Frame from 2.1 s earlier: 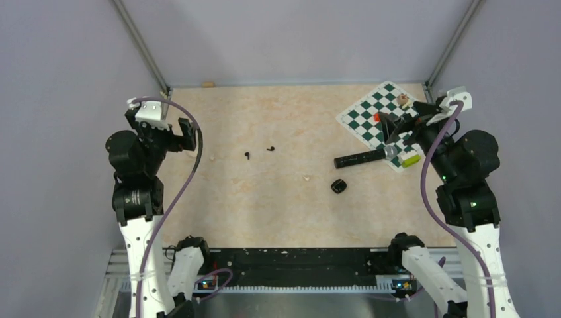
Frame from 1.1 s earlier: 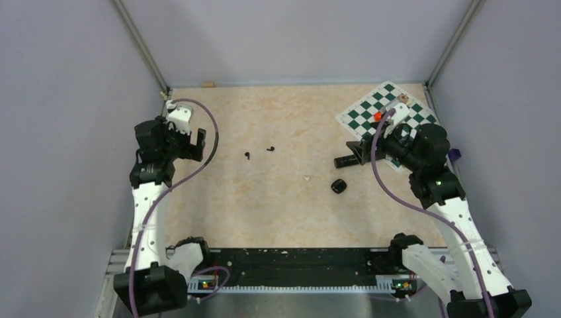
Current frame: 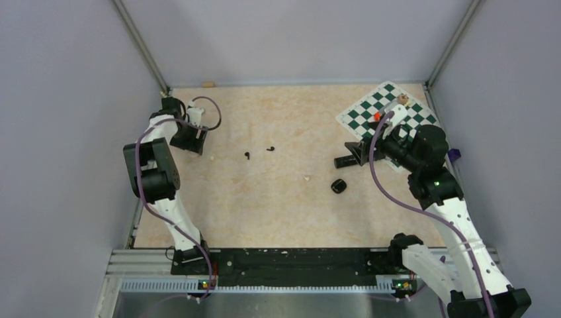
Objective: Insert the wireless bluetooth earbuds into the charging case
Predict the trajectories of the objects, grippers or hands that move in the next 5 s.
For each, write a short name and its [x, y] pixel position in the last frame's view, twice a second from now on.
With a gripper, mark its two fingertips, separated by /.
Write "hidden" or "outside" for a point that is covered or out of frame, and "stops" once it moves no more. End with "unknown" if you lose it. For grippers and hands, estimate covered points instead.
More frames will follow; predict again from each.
cream earbud charging case: hidden hidden hidden [266, 128] [303, 145] [313, 158] [313, 166] [314, 173] [316, 180] [316, 183] [316, 189]
robot's left gripper: [185, 150]/[201, 154] [190, 155]/[199, 157] [198, 147]/[207, 150] [268, 129]/[272, 139] [305, 150]/[307, 159] [312, 159]/[313, 168] [310, 166]/[309, 175] [311, 173]/[309, 181] [313, 181]/[311, 188] [313, 185]/[311, 193] [313, 189]/[310, 197]
robot's right gripper: [345, 142]/[367, 124] [345, 143]/[366, 124] [340, 145]/[359, 127] [331, 145]/[342, 121] [337, 160]/[348, 134] [335, 165]/[341, 138] [331, 166]/[333, 137] [326, 180]/[324, 158] [323, 184]/[320, 166] [320, 190]/[317, 176] [318, 190]/[316, 182]

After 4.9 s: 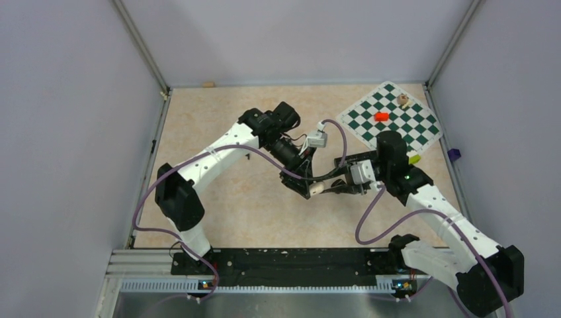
cream earbud charging case: [316, 188] [316, 193] [308, 167] stops
robot's left gripper: [313, 190]/[310, 197] [311, 177]/[308, 194] [284, 132]/[289, 158] [300, 154]/[305, 175] [311, 161]/[313, 172] [309, 163]/[311, 177] [308, 165]/[309, 177] [308, 167]/[309, 177] stops
robot's right gripper: [318, 189]/[316, 182] [319, 194]/[317, 187] [310, 168]/[310, 162] [310, 167]/[310, 161] [309, 168]/[310, 162] [309, 169]/[309, 163] [309, 169]/[309, 164] [310, 170]/[310, 164] [310, 170]/[310, 164] [310, 171]/[311, 165] [310, 174]/[312, 156]

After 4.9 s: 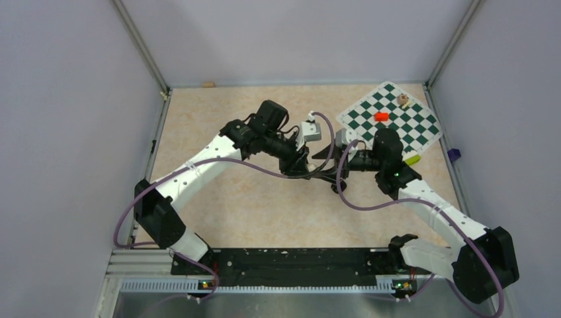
cream earbud charging case: [309, 167] [308, 167] [307, 166] [305, 163] [304, 160] [303, 158] [302, 155] [300, 153] [299, 150] [300, 154] [302, 157]
robot's left gripper: [309, 170]/[310, 177] [307, 169]/[307, 175] [307, 170]/[308, 175] [306, 165]/[307, 170] [305, 165]/[305, 169] [306, 164]/[306, 167] [306, 158]/[306, 161] [305, 158]/[305, 161] [303, 156]/[303, 158] [303, 156]/[303, 158] [305, 161]/[305, 164]
robot's right gripper: [310, 174]/[311, 158] [311, 170]/[314, 150] [312, 171]/[314, 150] [312, 164]/[316, 145] [313, 165]/[315, 145] [313, 153]/[318, 136] [309, 155]/[314, 140] [305, 157]/[310, 142] [304, 153]/[311, 138] [307, 153]/[313, 138] [312, 156]/[318, 142]

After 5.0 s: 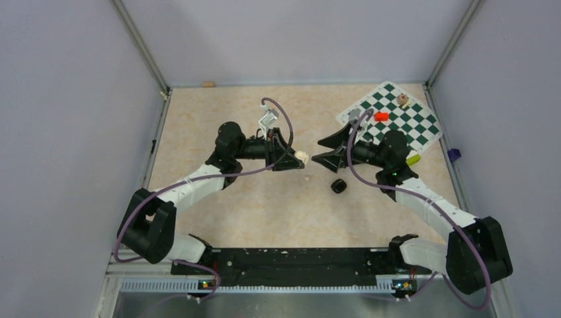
robot's left gripper: [305, 161]/[305, 165] [304, 163]/[304, 166] [304, 163]/[304, 166] [304, 164]/[304, 167] [302, 161]/[304, 167] [301, 160]/[302, 165] [300, 160]/[301, 163] [300, 157]/[300, 159] [299, 154]/[299, 157] [292, 149]/[292, 152] [291, 151]/[292, 153]
robot's right gripper: [312, 156]/[318, 142] [310, 156]/[312, 144] [304, 162]/[304, 154] [304, 160]/[304, 156] [303, 162]/[303, 158] [304, 160]/[304, 156] [303, 163]/[305, 153] [303, 162]/[308, 147] [308, 156]/[316, 142] [310, 159]/[315, 142] [304, 151]/[309, 139]

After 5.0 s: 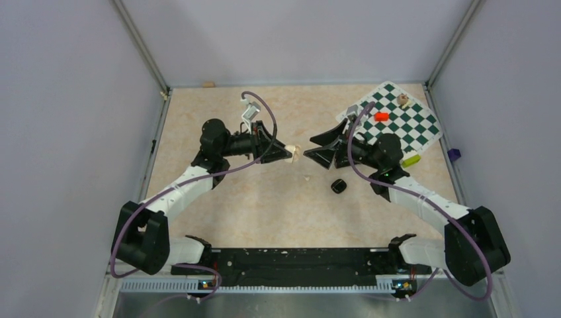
cream earbud charging case: [292, 153] [293, 153] [293, 153] [292, 153] [293, 153] [292, 153] [292, 154] [296, 162] [300, 171] stops
robot's left gripper: [291, 151]/[292, 153] [291, 150]/[292, 153] [291, 151]/[292, 153] [291, 150]/[292, 153] [292, 151]/[292, 154] [292, 152]/[292, 155] [289, 149]/[291, 159] [282, 138]/[286, 159] [292, 160]/[294, 182] [298, 166]/[299, 184] [298, 172]/[299, 184]
robot's right gripper: [304, 151]/[310, 139] [300, 154]/[304, 143] [297, 157]/[300, 147] [294, 158]/[296, 153] [294, 158]/[296, 153] [295, 155]/[295, 154] [295, 153]/[296, 153] [301, 158]/[302, 157] [305, 167]/[305, 166] stops

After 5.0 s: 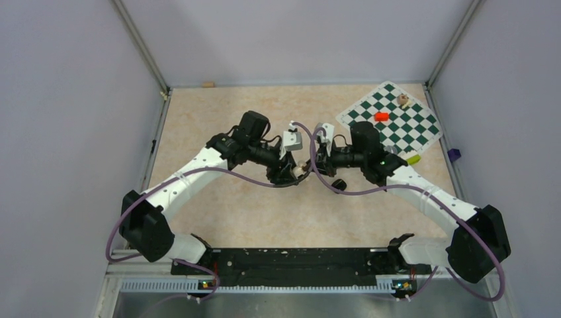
cream earbud charging case: [299, 170] [299, 168] [299, 167] [293, 165] [276, 161] [262, 157] stops
robot's left gripper: [298, 172]/[299, 183] [298, 169]/[299, 184] [299, 169]/[300, 177] [297, 169]/[298, 175] [257, 144]/[260, 149] [262, 160]/[264, 164] stops
robot's right gripper: [303, 167]/[304, 166] [304, 166]/[304, 165] [304, 164]/[304, 163] [304, 169]/[306, 159] [310, 153]/[317, 135] [309, 193]/[310, 176] [311, 185]/[310, 173] [308, 191]/[307, 180] [305, 184]/[305, 175] [306, 183]/[305, 175] [307, 192]/[305, 185]

